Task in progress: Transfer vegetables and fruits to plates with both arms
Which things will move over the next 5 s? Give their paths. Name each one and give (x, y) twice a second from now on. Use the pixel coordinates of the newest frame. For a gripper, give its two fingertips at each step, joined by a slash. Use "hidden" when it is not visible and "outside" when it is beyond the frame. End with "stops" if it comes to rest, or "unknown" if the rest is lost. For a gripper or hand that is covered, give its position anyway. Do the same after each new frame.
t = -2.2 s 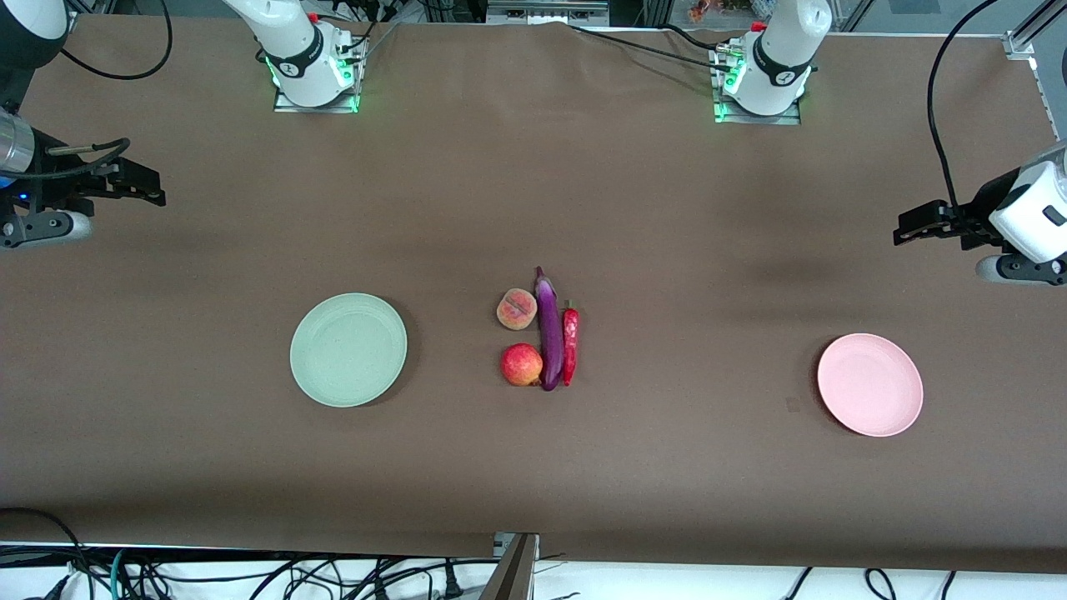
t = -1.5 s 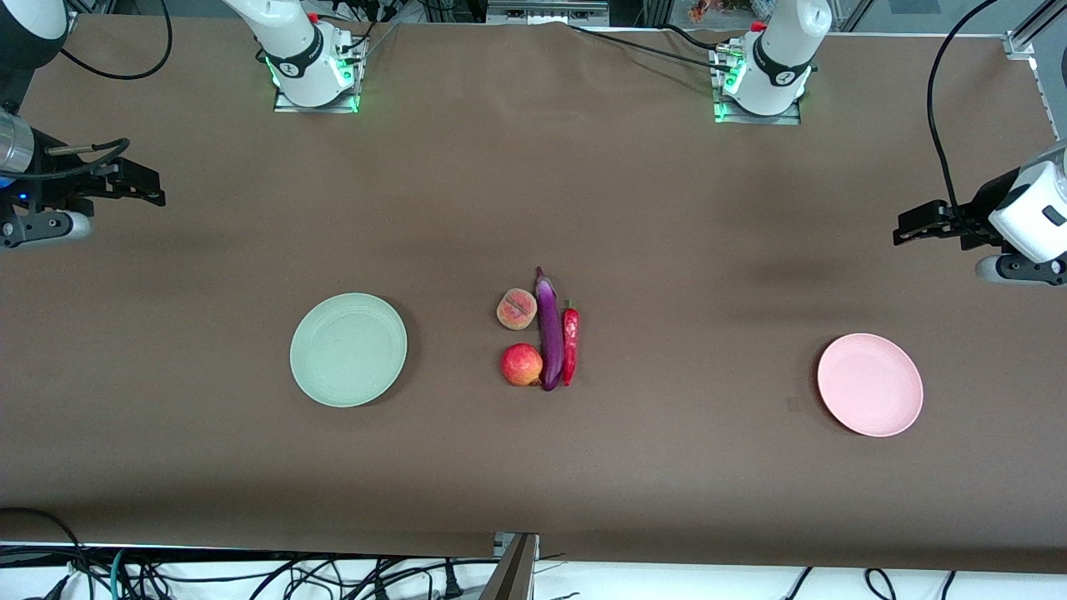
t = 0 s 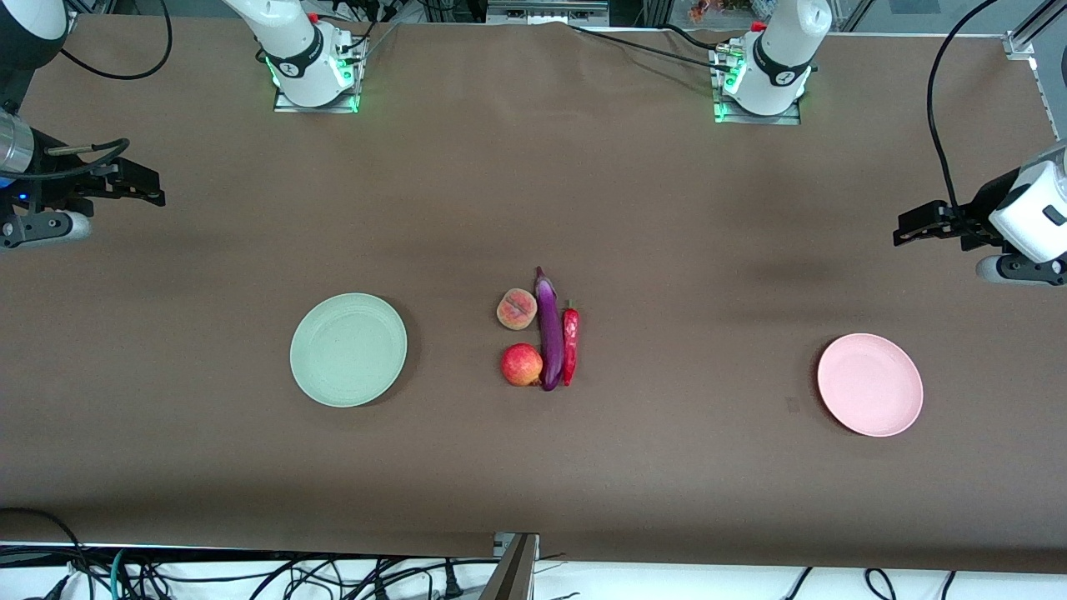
robot's left gripper: (897, 239)/(960, 243) (897, 239)/(960, 243) (897, 239)/(960, 243) (898, 239)/(960, 243) (900, 238)/(963, 242) (907, 236)/(971, 240) (911, 236)/(976, 240) (948, 238)/(1015, 238) stops
robot's right gripper: (94, 209)/(160, 200) (94, 209)/(160, 200) (94, 209)/(160, 200) (94, 209)/(160, 200) (94, 209)/(160, 200) (94, 209)/(160, 200) (94, 215)/(160, 206) (100, 222)/(165, 212) (136, 238)/(194, 227) (223, 280)/(276, 271) (362, 301)/(412, 303)

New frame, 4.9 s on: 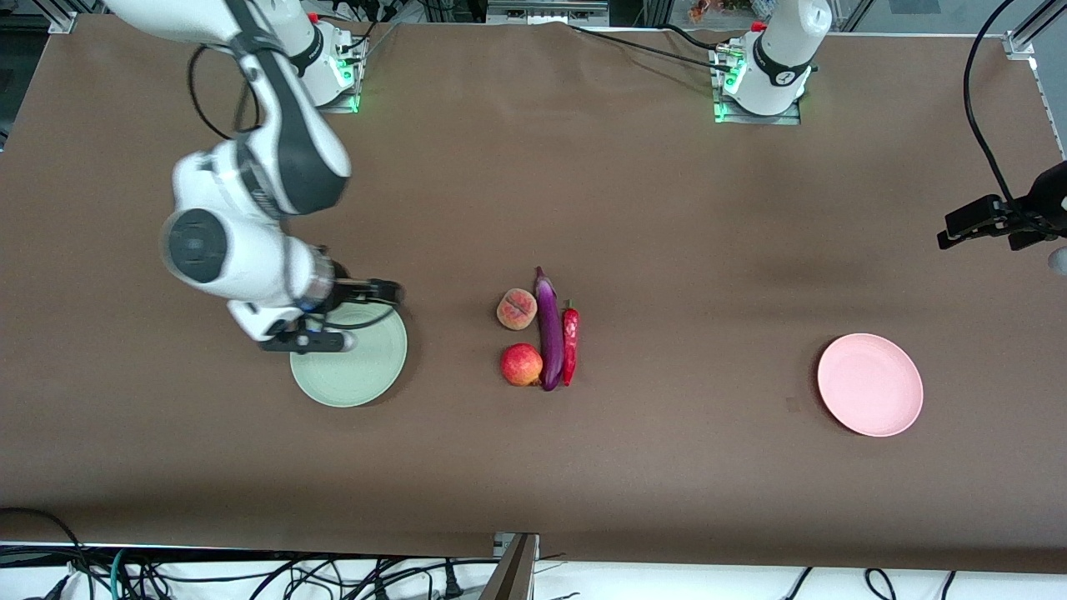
peach: (517, 308) (517, 308) (517, 308) (517, 308) (517, 308) (489, 316) (416, 330) (329, 341) (307, 349) stops
robot's right gripper: (336, 300)/(387, 300) (458, 301)/(503, 308) (489, 301)/(532, 308) (490, 308)/(533, 314) (496, 311)/(533, 315) (486, 315)/(521, 320) (384, 330)/(423, 331) (301, 346)/(340, 344) (285, 351)/(322, 350) (293, 359)/(329, 358) (289, 360)/(333, 359)

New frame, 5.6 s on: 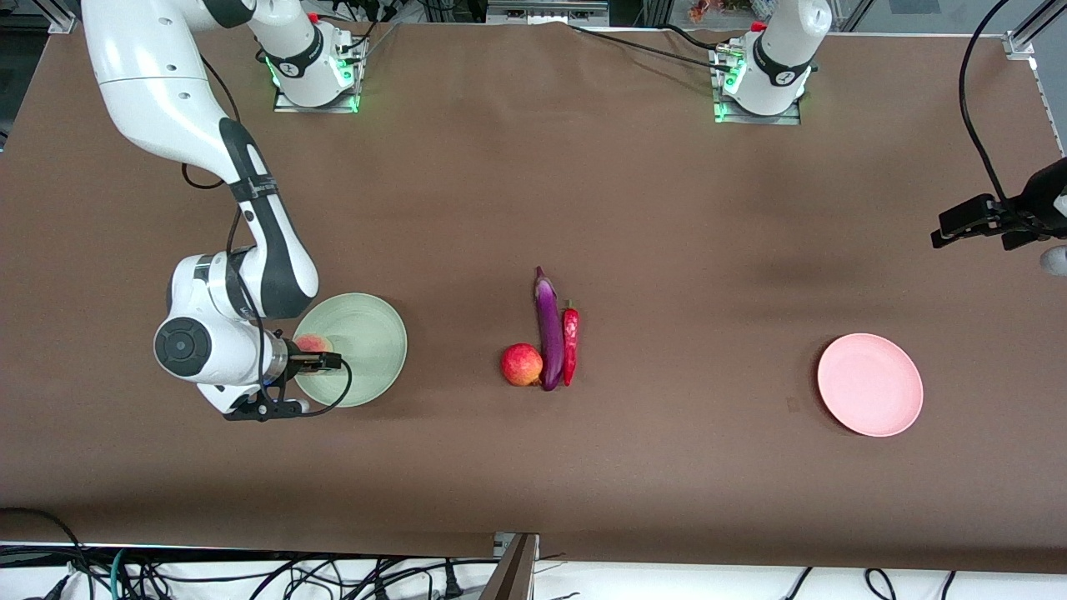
robot's left gripper: (936, 241)/(1001, 242) (910, 242)/(969, 247) (875, 263)/(930, 266) (854, 266)/(909, 270) (842, 263)/(899, 270) (783, 258)/(841, 262) (743, 266)/(795, 267) (650, 304)/(697, 299) (576, 325)/(619, 319) (567, 342)/(609, 335) (559, 340)/(598, 335)
robot's right gripper: (286, 367)/(332, 365) (289, 369)/(336, 367) (311, 367)/(359, 361) (335, 366)/(383, 359) (359, 369)/(408, 364) (405, 366)/(451, 369) (438, 366)/(481, 373) (471, 370)/(512, 377) (490, 368)/(530, 376) (494, 368)/(533, 376) (502, 372)/(535, 378)

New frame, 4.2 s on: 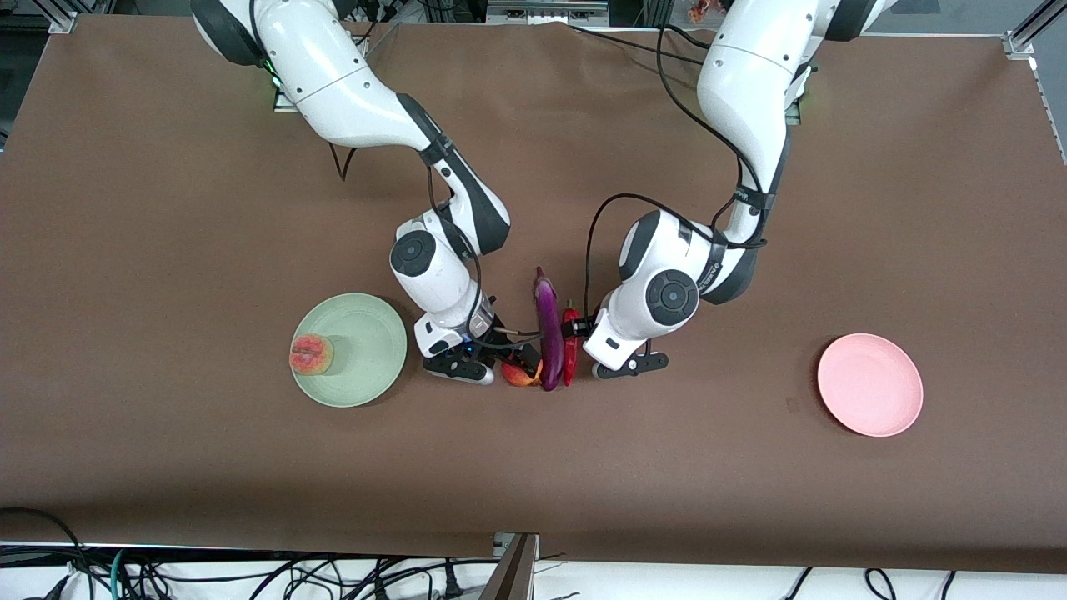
red pomegranate: (522, 363) (522, 364) (519, 366) (502, 365) (434, 356) (384, 345) (362, 346) stops
red chili pepper: (570, 343) (571, 343) (573, 345) (592, 350) (691, 363) (818, 374) (875, 386) (882, 392) stops
robot's left gripper: (571, 331)/(613, 324) (564, 343)/(606, 336) (563, 341)/(594, 337) (583, 352)/(595, 351) (669, 362)/(683, 364) (817, 372)/(830, 378) (878, 386)/(890, 393) (865, 388)/(889, 401) (825, 371)/(865, 391) (685, 359)/(728, 367) (548, 329)/(591, 322)
robot's right gripper: (493, 367)/(532, 374) (496, 369)/(534, 376) (502, 373)/(534, 379) (488, 375)/(522, 381) (414, 368)/(452, 369) (359, 355)/(398, 352) (333, 357)/(372, 354) (337, 367)/(375, 363) (300, 382)/(351, 374) (219, 335)/(279, 326) (192, 274)/(256, 261)

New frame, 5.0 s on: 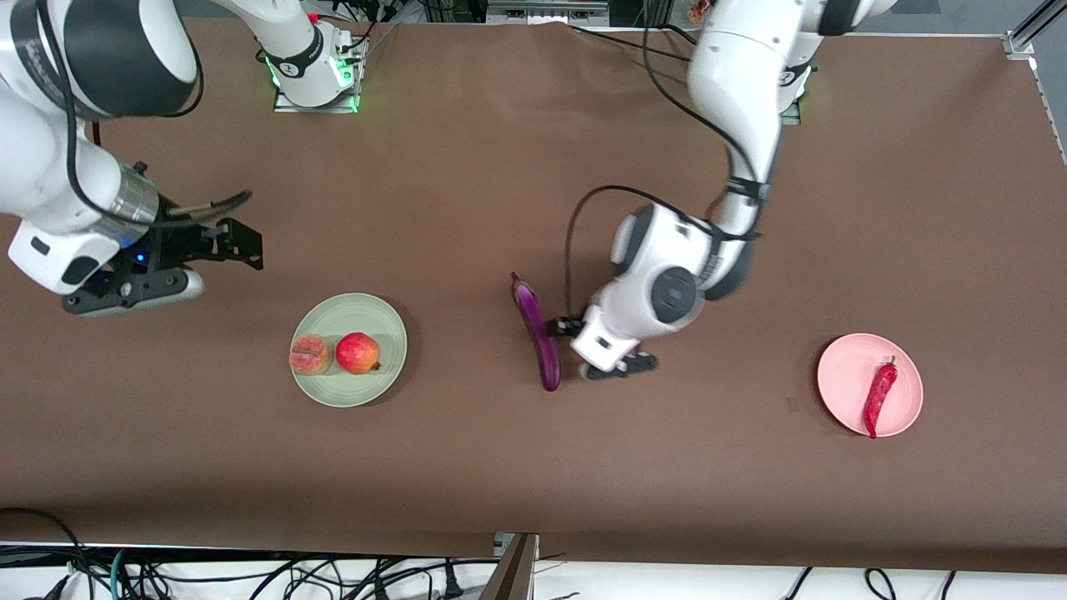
purple eggplant: (539, 332) (542, 331) (545, 330) (614, 361) (787, 381) (852, 390) (870, 392) stops
robot's left gripper: (553, 330)/(596, 324) (516, 325)/(557, 315) (530, 326)/(552, 321) (599, 356)/(616, 354) (782, 373)/(796, 379) (846, 382)/(860, 392) (863, 385)/(877, 395) (851, 369)/(886, 398) (878, 335)/(926, 367) (900, 203)/(973, 223) (872, 223)/(938, 237)
robot's right gripper: (192, 275)/(256, 263) (123, 230)/(189, 223) (91, 195)/(163, 190) (84, 196)/(155, 192) (81, 199)/(151, 195) (87, 201)/(156, 196) (83, 201)/(152, 197) (81, 201)/(150, 197) (82, 202)/(150, 198) (79, 202)/(148, 198) (71, 202)/(140, 198)

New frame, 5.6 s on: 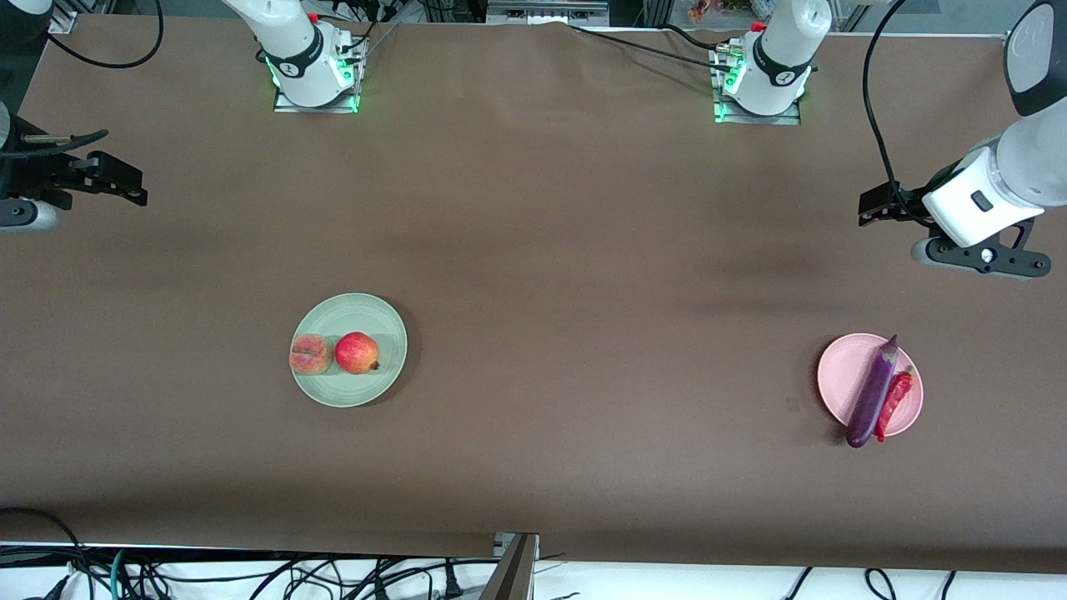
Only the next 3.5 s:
robot's left gripper: (864, 220)/(928, 230) (853, 219)/(917, 230) (875, 205)/(939, 214) (886, 202)/(951, 210) (925, 209)/(993, 213) (931, 219)/(1001, 222) stops

